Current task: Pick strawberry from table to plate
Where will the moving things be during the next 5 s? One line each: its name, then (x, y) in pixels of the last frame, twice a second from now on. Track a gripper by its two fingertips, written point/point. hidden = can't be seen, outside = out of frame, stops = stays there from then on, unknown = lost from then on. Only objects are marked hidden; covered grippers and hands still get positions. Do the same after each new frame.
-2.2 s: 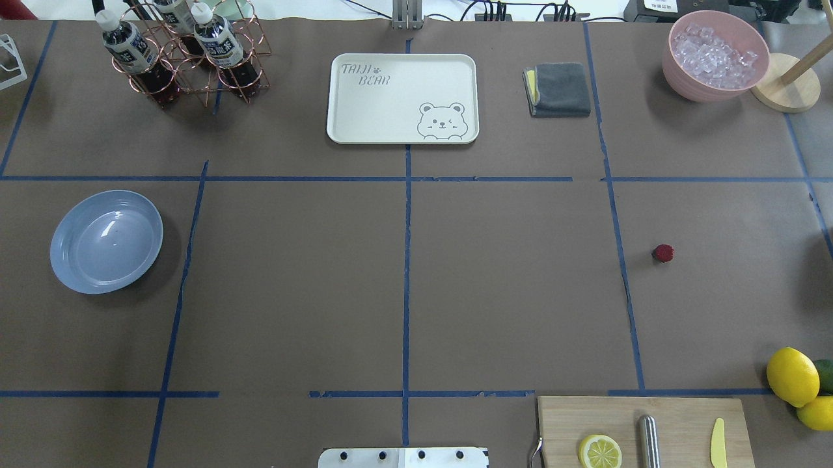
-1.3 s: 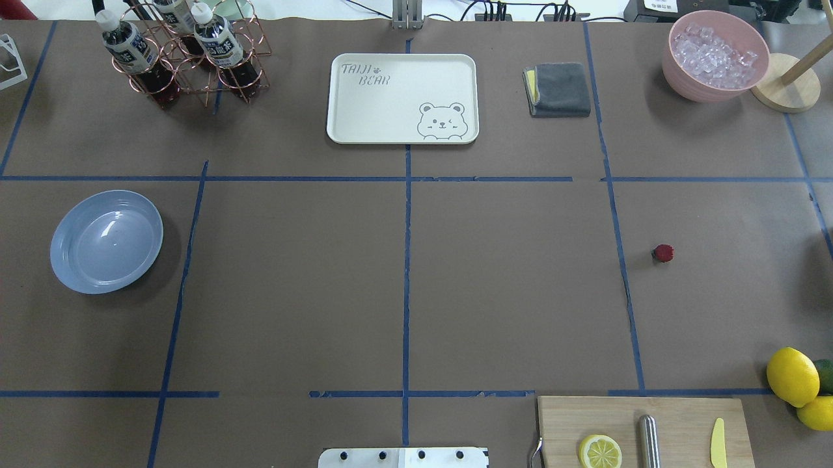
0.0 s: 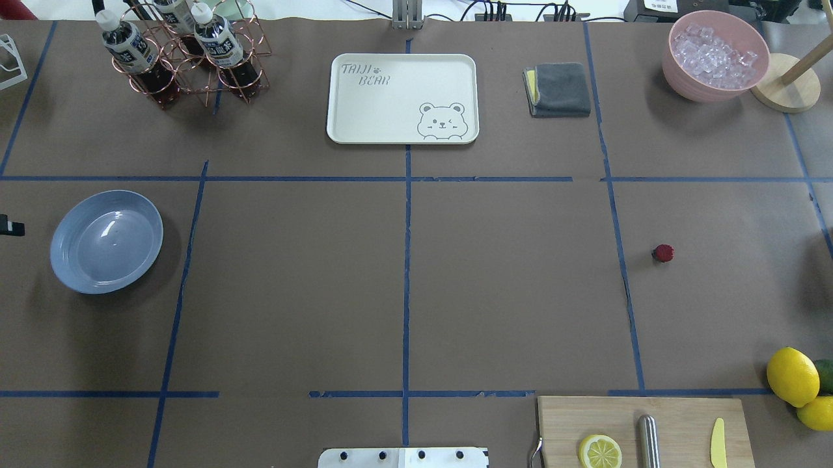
blue plate: (107, 242) (107, 242) (107, 242) (107, 242) (108, 241) (109, 240) (137, 214) (210, 151) (297, 172) (381, 217) (407, 253)
robot's left gripper: outside/(20, 229) (29, 237)/(67, 230) (39, 238)/(71, 232) (46, 238)/(73, 233) (61, 238)/(69, 237) (57, 245)/(59, 244) (57, 192)/(59, 191) (159, 173)/(161, 172) (282, 205)/(284, 203) (343, 252)/(345, 251) (358, 276)/(364, 272)
robot's right gripper: outside outside outside outside outside outside (828, 152)/outside (747, 168)/(791, 176) (697, 193)/(742, 199) (685, 205)/(730, 210) (681, 209)/(725, 214)

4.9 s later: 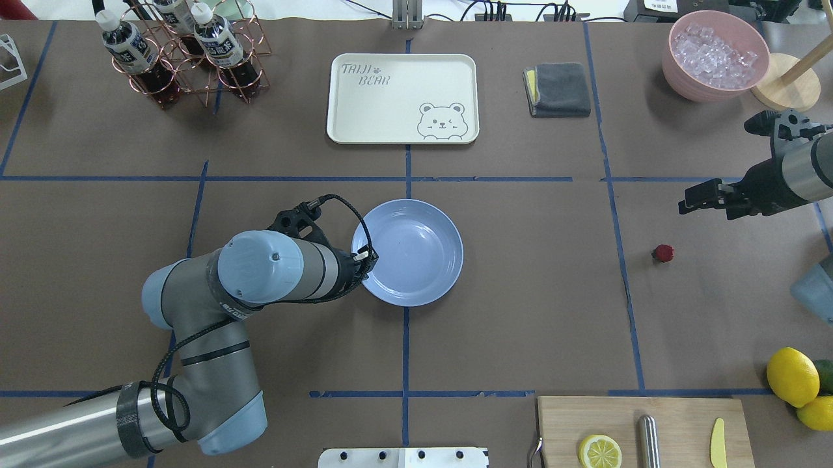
red strawberry: (662, 254) (662, 254) (662, 254) (662, 254) (662, 254) (662, 254) (663, 252) (667, 238) (588, 205) (529, 198) (448, 223)
robot's left gripper: (359, 275)/(363, 273) (321, 258)/(351, 240) (265, 204)/(313, 176) (245, 192)/(294, 164) (237, 193)/(286, 165) (235, 194)/(283, 165) (234, 195)/(282, 167) (230, 188)/(278, 159) (175, 157)/(231, 137) (71, 122)/(135, 121) outside/(50, 113)
robot's right gripper: (682, 208)/(726, 213) (672, 220)/(717, 223) (651, 243)/(697, 243) (645, 253)/(687, 252) (644, 254)/(681, 253) (647, 252)/(680, 252) (650, 252)/(677, 251) (659, 237)/(675, 237) (598, 194)/(615, 194) (489, 202)/(507, 202) (424, 226)/(441, 225)

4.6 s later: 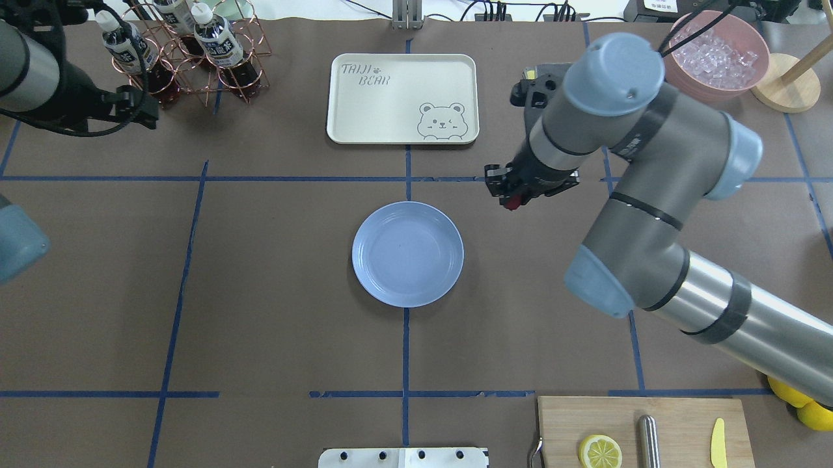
red strawberry: (512, 202) (431, 228) (414, 243) (412, 250) stops
robot's left gripper: (46, 116)/(112, 119) outside/(41, 112) outside/(27, 106) outside/(24, 105) outside/(24, 105) outside/(2, 104) outside outside outside stops
robot's right gripper: (469, 207)/(487, 206) (417, 229)/(434, 228) (407, 242)/(423, 241) (403, 249)/(421, 249) (384, 246)/(430, 247) (420, 206)/(472, 206) (610, 150)/(666, 138) (804, 140)/outside outside outside outside

